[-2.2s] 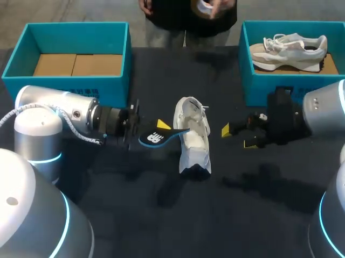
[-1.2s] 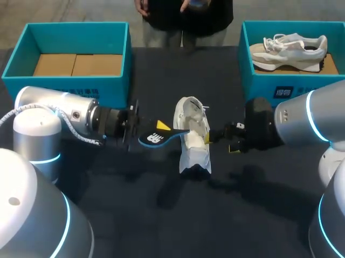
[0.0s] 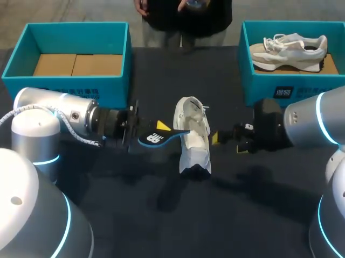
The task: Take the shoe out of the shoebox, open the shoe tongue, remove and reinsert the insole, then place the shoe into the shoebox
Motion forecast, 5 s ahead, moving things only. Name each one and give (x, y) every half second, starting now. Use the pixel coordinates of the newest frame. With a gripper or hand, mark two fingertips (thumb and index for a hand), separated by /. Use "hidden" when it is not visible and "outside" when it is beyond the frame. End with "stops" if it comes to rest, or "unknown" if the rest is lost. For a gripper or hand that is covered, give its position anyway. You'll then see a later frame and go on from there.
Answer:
black insole with blue edge: (163, 138) (164, 138) (166, 138) (170, 140) (174, 140) (181, 139) (185, 139) (189, 138) (192, 137) stops
hand on the right: (186, 1)/(179, 11) (185, 1)/(178, 11) (185, 1)/(178, 11) (184, 2)/(177, 13) (186, 5)/(183, 18) (188, 5)/(186, 18) stops
robot's left gripper: (170, 131)/(169, 133) (170, 131)/(170, 133) (172, 133)/(172, 135) (176, 135)/(176, 137) (180, 134)/(180, 136) (186, 134)/(185, 135) (189, 135)/(189, 136) (193, 132)/(193, 134) (194, 132)/(194, 134) (191, 134)/(190, 136) (192, 134)/(192, 136)
robot's right gripper: (214, 141)/(236, 149) (227, 141)/(249, 148) (230, 139)/(252, 147) stops

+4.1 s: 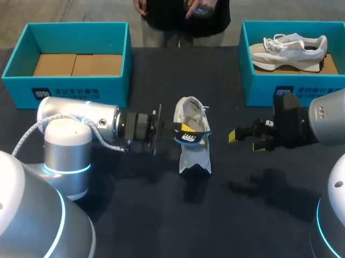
robot's left gripper: (194, 133)/(193, 134) (191, 134)/(190, 136) (192, 134)/(192, 136) (190, 133)/(190, 135) (191, 133)/(191, 138) (188, 132)/(187, 140) (186, 135)/(186, 136) (189, 135)/(189, 136) (188, 135)/(187, 138) (188, 133)/(188, 134) (191, 131)/(190, 134)

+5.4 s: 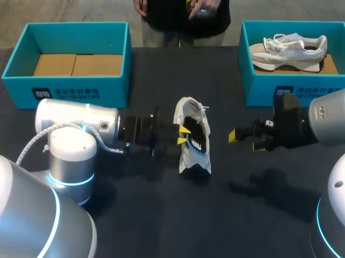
hand on the left: (144, 11)/(145, 16) (144, 11)/(145, 16) (145, 11)/(145, 16) (145, 11)/(146, 16) (145, 11)/(146, 16) (145, 11)/(146, 16) (145, 11)/(146, 16) (145, 10)/(146, 16) (145, 11)/(147, 16) (144, 14)/(145, 20) (111, 18)/(109, 24)
hand on the right: (192, 6)/(190, 19) (192, 6)/(190, 19) (192, 6)/(190, 19) (192, 6)/(190, 19) (192, 6)/(190, 19) (192, 6)/(190, 19) (192, 6)/(190, 18) (191, 5)/(190, 17) (193, 5)/(191, 18) (198, 4)/(197, 17) (176, 3)/(176, 13)
robot's left gripper: (190, 133)/(189, 139) (189, 136)/(188, 137) (190, 133)/(189, 137) (191, 138)/(191, 139) (188, 136)/(188, 136) (192, 129)/(190, 141) (192, 137)/(191, 138) (190, 135)/(189, 138) (190, 138)/(189, 142) (191, 142)/(191, 143) (192, 130)/(187, 145)

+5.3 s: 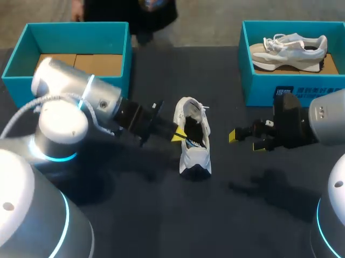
hand on the left: (81, 19)/(77, 24) (64, 17)/(61, 24) (56, 17)/(52, 23) (48, 17)/(43, 23) (33, 17)/(27, 23) (7, 19)/(2, 23) (7, 23)/(2, 26) (10, 23)/(5, 27) (18, 23)/(14, 28) (30, 21)/(27, 28) (70, 17)/(66, 23)
hand on the right: (146, 2)/(148, 9) (135, 2)/(143, 10) outside outside outside outside outside outside outside outside outside
robot's left gripper: (185, 136)/(184, 139) (179, 136)/(178, 136) (179, 135)/(179, 135) (184, 130)/(183, 130) (190, 136)/(190, 136) (191, 144)/(191, 144) (194, 143)/(194, 143) (192, 152)/(192, 152) (198, 152)/(198, 152) (193, 157)/(193, 157) (198, 154)/(197, 154)

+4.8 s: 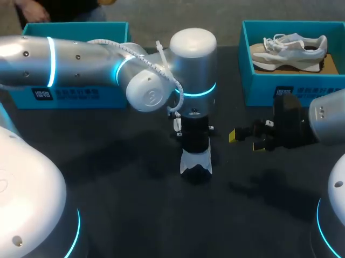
hand on the left: (49, 18)/(44, 25) (103, 15)/(98, 21) (168, 18)/(162, 25) (201, 22)/(196, 28) (213, 16)/(208, 22) (222, 8)/(217, 13) (224, 7)/(219, 11) (224, 8)/(219, 12) (225, 8)/(220, 12) (226, 7)/(221, 12) (227, 8)/(223, 14)
robot's left gripper: (195, 157)/(195, 157) (196, 153)/(196, 153) (199, 152)/(199, 152) (195, 138)/(195, 138) (196, 129)/(196, 129) (196, 128)/(189, 128) (206, 129)/(179, 127) (203, 127)/(176, 126) (204, 119)/(176, 119) (201, 106)/(173, 106) (197, 87)/(177, 88)

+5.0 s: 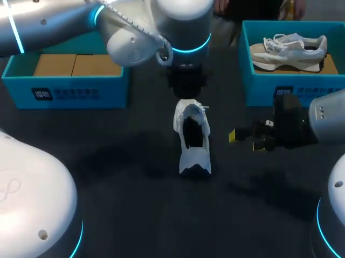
hand on the left: (227, 8)/(223, 14) (226, 9)/(222, 15) (226, 8)/(221, 14) (226, 8)/(221, 14) (226, 8)/(222, 14) (226, 7)/(222, 13) (225, 5)/(221, 12) (223, 5)/(219, 12) (215, 5)/(212, 12) outside outside
hand on the right: (285, 10)/(296, 19) (285, 10)/(296, 19) (285, 10)/(296, 19) (285, 10)/(296, 19) (285, 10)/(296, 19) (284, 9)/(295, 19) (282, 9)/(295, 18) (280, 7)/(291, 15) (278, 3)/(284, 9) outside outside
robot's left gripper: (197, 87)/(177, 88) (187, 84)/(186, 84) (192, 87)/(180, 88) (197, 101)/(184, 101) (194, 101)/(186, 101) (192, 109)/(184, 109) (193, 116)/(184, 116) (193, 110)/(184, 111) (196, 119)/(188, 119) (193, 120)/(186, 120) (195, 126)/(189, 127)

